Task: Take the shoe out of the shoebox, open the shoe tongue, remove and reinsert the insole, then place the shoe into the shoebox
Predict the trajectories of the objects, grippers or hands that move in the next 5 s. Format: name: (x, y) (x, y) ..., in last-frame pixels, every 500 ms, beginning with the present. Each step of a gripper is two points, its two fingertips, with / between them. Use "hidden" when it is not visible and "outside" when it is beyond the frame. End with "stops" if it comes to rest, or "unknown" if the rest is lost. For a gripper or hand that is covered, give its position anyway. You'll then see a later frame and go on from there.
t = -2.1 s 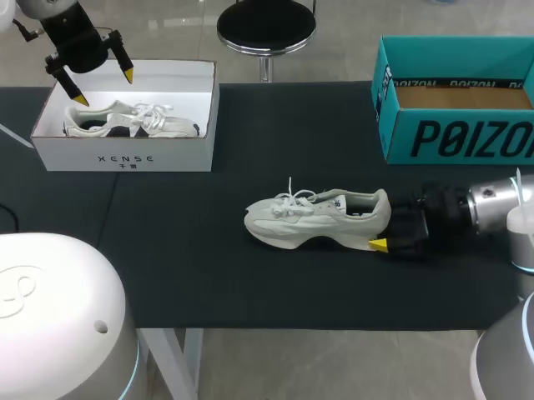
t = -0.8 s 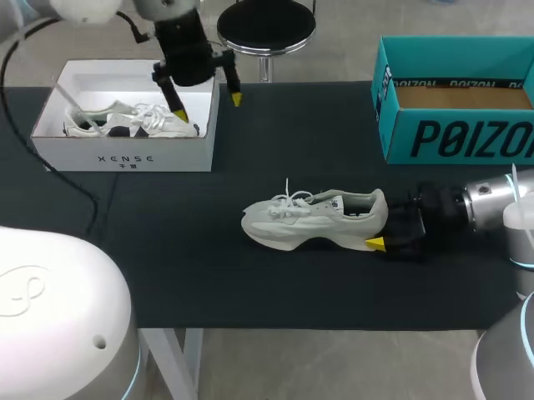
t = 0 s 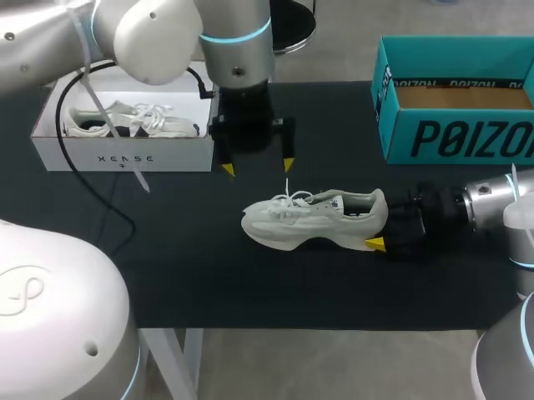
robot's left gripper: (282, 168)/(236, 172) (274, 145)/(233, 159) (278, 143)/(239, 158) (279, 144)/(239, 158) (279, 152)/(246, 171) (298, 154)/(267, 174) (297, 158)/(264, 177) (301, 166)/(262, 181) (310, 172)/(270, 186) (322, 190)/(278, 192) (307, 150)/(271, 163)

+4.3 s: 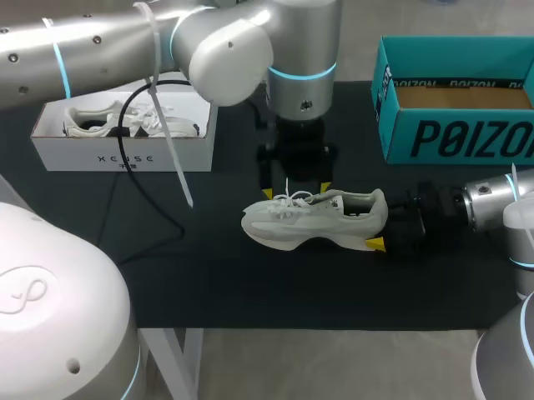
robot's left gripper: (316, 190)/(272, 196) (314, 158)/(274, 168) (305, 148)/(277, 165) (299, 140)/(290, 158) (284, 139)/(293, 148) (280, 146)/(306, 144) (262, 154)/(300, 152) (281, 158)/(322, 165) (291, 165)/(333, 172) (306, 187)/(347, 196) (307, 197)/(348, 208)

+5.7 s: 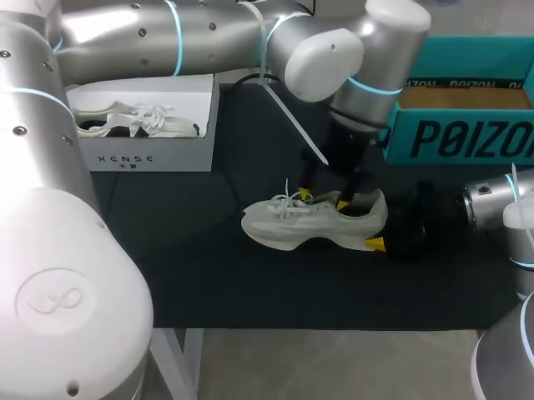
robot's left gripper: (307, 200)/(336, 208) (321, 193)/(323, 193) (297, 175)/(298, 176) (285, 184)/(301, 184) (299, 188)/(304, 188) (287, 182)/(288, 183) (271, 191)/(272, 191) (272, 168)/(299, 168) (279, 160)/(318, 170) (287, 158)/(312, 172) (304, 154)/(309, 176)

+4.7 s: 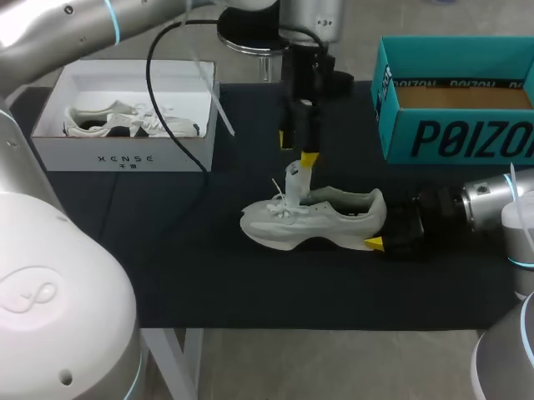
robot's left gripper: (288, 150)/(306, 167) (317, 168)/(315, 192) (333, 190)/(331, 196) (342, 200)/(342, 200) (336, 209)/(336, 209) (334, 224)/(334, 224) (333, 221)/(332, 226) (335, 217)/(331, 234) (337, 222)/(333, 238) (333, 232)/(333, 234) (333, 226)/(333, 226)

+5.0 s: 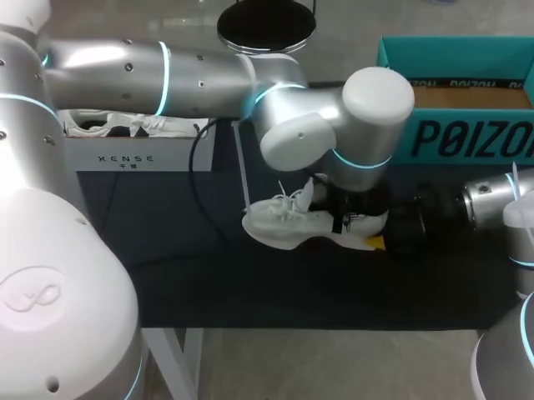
blue insole: hidden (315, 222) (315, 217) (320, 214) (325, 211) (330, 208) (335, 206) (370, 203) (409, 169) (374, 112) (310, 94)
robot's left gripper: (333, 226)/(333, 226) (334, 212)/(334, 212) (336, 203)/(336, 204) (326, 199)/(326, 200) (320, 195)/(320, 195) (336, 200)/(336, 201) (341, 199)/(341, 199) (374, 199)/(374, 199) (418, 157)/(418, 157) (371, 93)/(371, 93) (307, 73)/(307, 73)

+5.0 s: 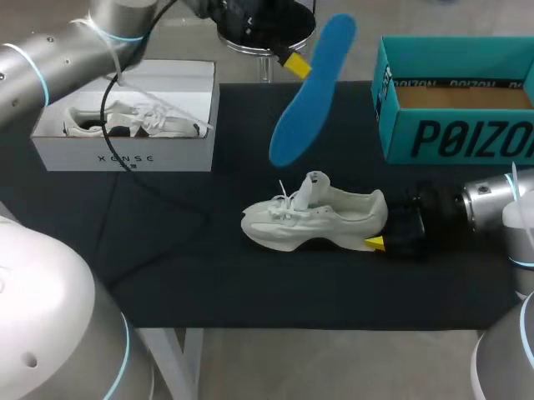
blue insole: (310, 94) (297, 73) (307, 70) stops
robot's left gripper: (307, 73)/(307, 73) (287, 55)/(287, 55) (296, 52)/(296, 52) stops
robot's right gripper: (366, 243)/(362, 215) (366, 243)/(362, 215) (366, 243)/(362, 215) (370, 244)/(368, 214) (397, 241)/(396, 210) (416, 226)/(421, 194) (405, 211)/(415, 181) (427, 223)/(439, 194) (415, 209)/(425, 179) (395, 195)/(404, 167) (375, 196)/(386, 168)

